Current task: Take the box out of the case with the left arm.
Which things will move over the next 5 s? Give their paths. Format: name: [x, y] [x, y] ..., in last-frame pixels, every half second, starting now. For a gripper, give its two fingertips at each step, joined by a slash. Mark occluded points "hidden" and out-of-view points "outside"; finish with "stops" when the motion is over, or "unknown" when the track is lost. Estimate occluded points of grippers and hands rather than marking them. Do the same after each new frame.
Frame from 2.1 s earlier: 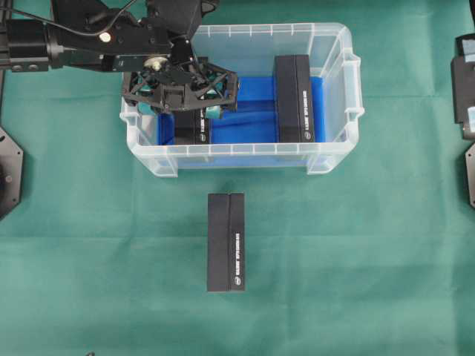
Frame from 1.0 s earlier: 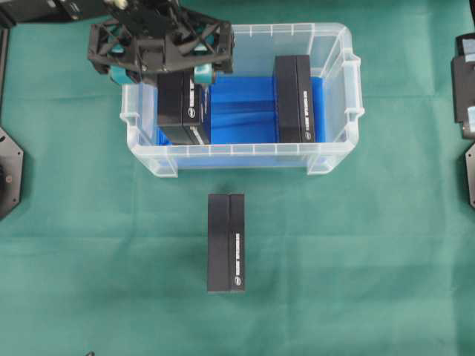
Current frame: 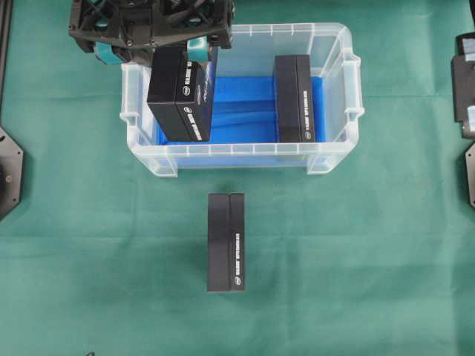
black RealSense box: [183, 88] [183, 88] [183, 88] [178, 123] [174, 158] [170, 193] [163, 203] [155, 214] [151, 223] [157, 230] [164, 236]
left gripper: [141, 62]/[202, 58] [141, 63]/[202, 59] [141, 63]/[202, 59] [135, 102]/[199, 99] [129, 140]/[196, 139] [122, 179]/[193, 179] [117, 200]/[185, 199] [112, 221]/[177, 219] [110, 240]/[172, 236] [117, 248]/[177, 246] [124, 256]/[182, 255]
right gripper: [460, 44]/[467, 128] [460, 44]/[467, 128] [460, 44]/[467, 128] [459, 44]/[465, 129] [458, 44]/[464, 129] [456, 44]/[462, 129] [455, 45]/[461, 130] stops

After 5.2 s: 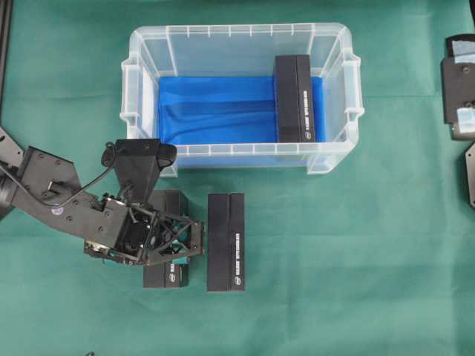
left gripper: [126, 259]/[184, 259] [103, 252]/[169, 252] [79, 245]/[154, 245] [48, 236]/[118, 236] [7, 223]/[54, 223] [0, 178]/[42, 178] [0, 125]/[46, 128] [7, 90]/[62, 95] [57, 83]/[135, 90] [152, 79]/[232, 83] [200, 84]/[279, 92]
right gripper: [451, 46]/[457, 131] [451, 46]/[457, 131] [451, 46]/[457, 131] [451, 47]/[457, 131] [449, 48]/[455, 132] [449, 48]/[455, 132] [448, 48]/[454, 132] [448, 50]/[454, 133] [452, 50]/[458, 133] [461, 49]/[466, 132] [462, 51]/[468, 133]

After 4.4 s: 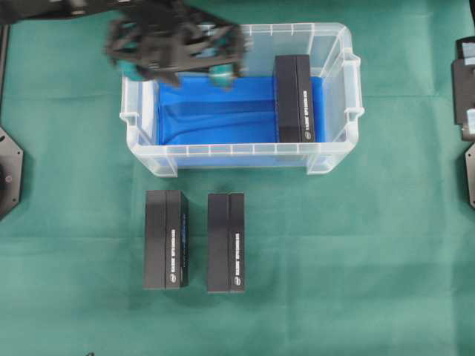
left gripper: [142, 78]/[223, 82] [190, 83]/[269, 90] [238, 88]/[316, 98] [258, 90]/[335, 102] [257, 89]/[335, 101] [257, 88]/[334, 99] [256, 87]/[334, 98] [254, 86]/[331, 97] [252, 89]/[329, 98] [252, 95]/[328, 101] [250, 103]/[322, 108]

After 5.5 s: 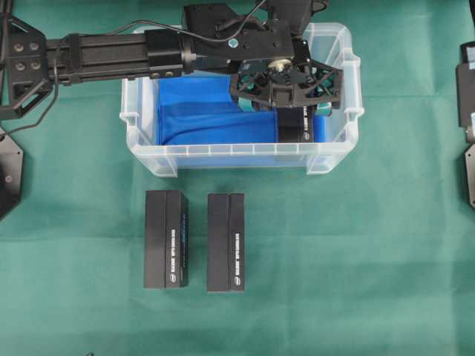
black RealSense box: [295, 100] [291, 101] [292, 101] [302, 96] [310, 90] [302, 87] [298, 87] [298, 88] [298, 88] [299, 95] [300, 101]
left gripper: [249, 108]/[320, 112] [259, 111]/[315, 112] [260, 111]/[317, 112] [266, 95]/[329, 95] [269, 80]/[340, 77] [259, 70]/[333, 67] [254, 68]/[330, 65] [254, 70]/[330, 66] [255, 71]/[330, 67] [255, 78]/[331, 75] [255, 85]/[332, 82]

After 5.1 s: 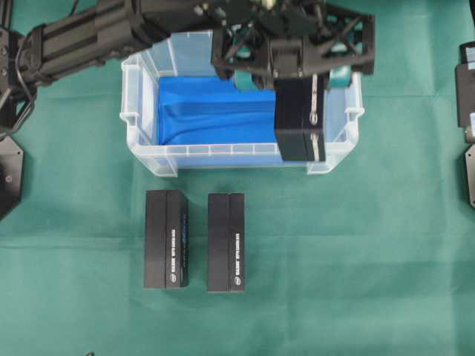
black RealSense box: [300, 102] [299, 183] [295, 224] [289, 233] [279, 238] [274, 242] [284, 246] [287, 250] stops
left gripper: [255, 86]/[332, 84] [253, 175]/[333, 174] [246, 240]/[329, 237] [244, 254]/[322, 251] [244, 257]/[310, 254] [240, 259]/[302, 256] [248, 263]/[310, 260] [240, 262]/[313, 264] [235, 260]/[311, 264] [224, 253]/[304, 258] [209, 243]/[294, 249]

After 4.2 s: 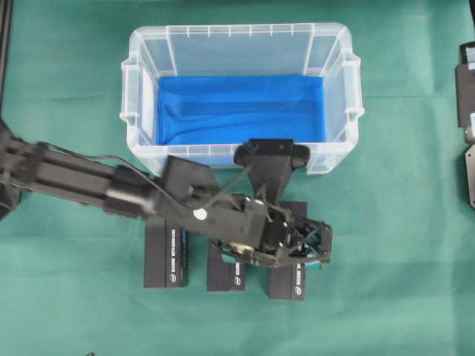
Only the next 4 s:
left gripper: [234, 259]/[310, 264] [219, 249]/[300, 255] [204, 239]/[290, 245] [113, 231]/[198, 238] [19, 220]/[102, 222] [0, 217]/[80, 217] [0, 153]/[58, 155] [0, 97]/[49, 100] [0, 84]/[47, 88]

